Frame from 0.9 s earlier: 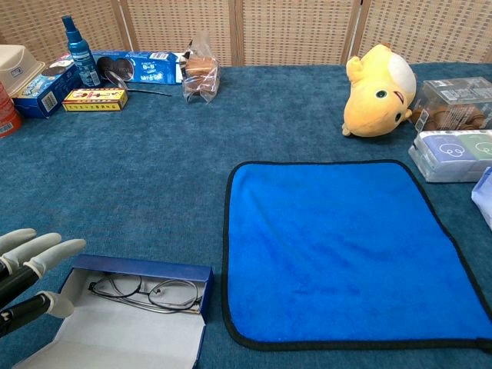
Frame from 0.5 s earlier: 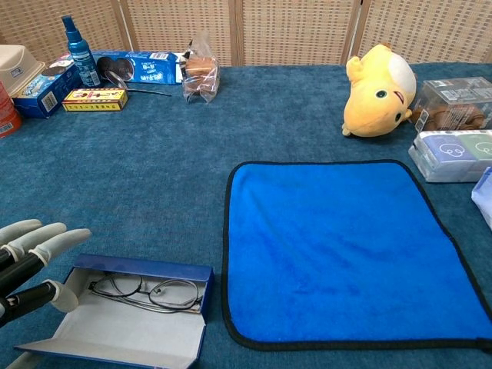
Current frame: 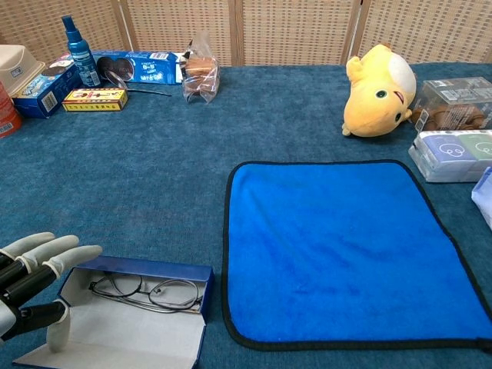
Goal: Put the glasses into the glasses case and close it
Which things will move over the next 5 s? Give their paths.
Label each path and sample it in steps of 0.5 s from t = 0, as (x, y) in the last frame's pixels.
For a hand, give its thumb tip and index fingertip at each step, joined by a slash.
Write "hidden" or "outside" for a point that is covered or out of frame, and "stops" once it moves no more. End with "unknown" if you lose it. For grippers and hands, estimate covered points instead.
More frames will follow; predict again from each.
dark blue patterned glasses case: (129, 313) (121, 308) (116, 305) (120, 301) (125, 295) stops
thin dark-framed glasses: (145, 293) (135, 296) (131, 298) (131, 298) hidden hidden hidden hidden hidden hidden hidden
left robot hand: (42, 367)/(55, 348) (38, 340)/(41, 326) (37, 310)/(40, 295) (47, 288)/(51, 271) (64, 272)/(80, 236) (77, 260)/(94, 220) (79, 247)/(93, 209) (68, 237)/(89, 196) (47, 285)/(96, 205) (53, 306)/(110, 219) (96, 319)/(150, 237)

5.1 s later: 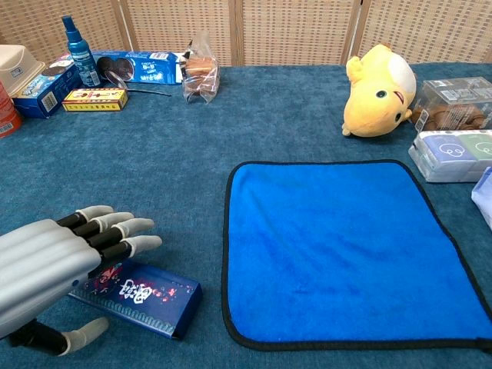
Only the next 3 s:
dark blue patterned glasses case: (125, 292) (126, 284) (124, 238) (130, 212) stops
left robot hand: (106, 322)/(159, 241) (123, 309)/(154, 260) (118, 260)/(142, 215) (124, 231)/(150, 184) (107, 222)/(137, 156) outside outside

